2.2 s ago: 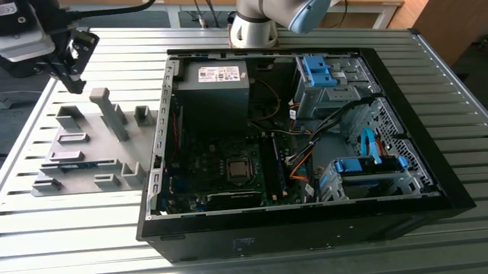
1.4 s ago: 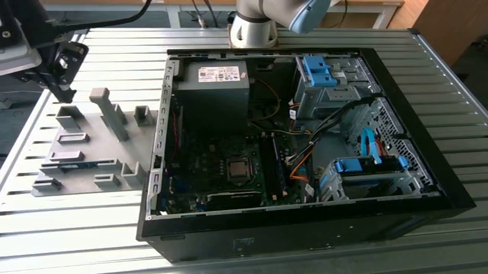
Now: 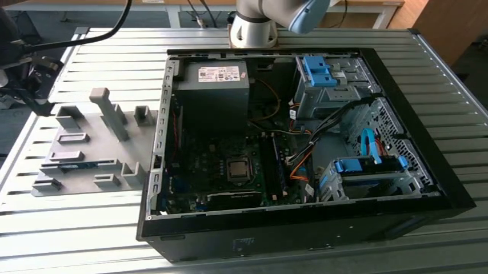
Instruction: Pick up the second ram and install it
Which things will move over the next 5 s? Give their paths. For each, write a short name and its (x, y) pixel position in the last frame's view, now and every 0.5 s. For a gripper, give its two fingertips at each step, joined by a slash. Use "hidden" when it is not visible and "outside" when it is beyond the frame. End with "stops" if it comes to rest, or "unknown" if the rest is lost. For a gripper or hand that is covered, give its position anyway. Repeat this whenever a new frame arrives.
gripper: (50, 116)/(49, 116) (45, 122)/(45, 122) (43, 124)/(42, 124) stops

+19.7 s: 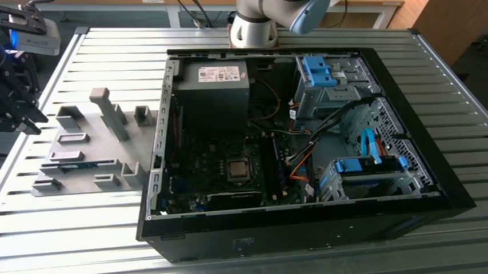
gripper: (43, 127)/(39, 134) (44, 126)/(38, 136) (46, 122)/(36, 140) (46, 123)/(36, 141) (46, 124)/(36, 142) (46, 124)/(36, 142) stops

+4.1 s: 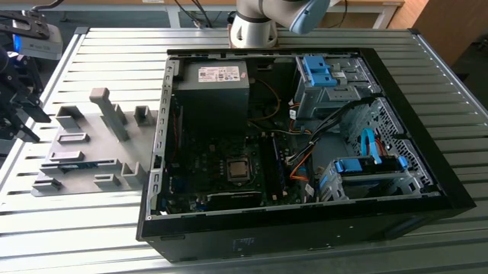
gripper: (47, 126)/(36, 143) (47, 126)/(37, 144) (47, 128)/(37, 146) (47, 129)/(37, 146) (48, 129)/(38, 147) (48, 130)/(38, 147) (50, 132)/(40, 149) (53, 134)/(43, 151) stops

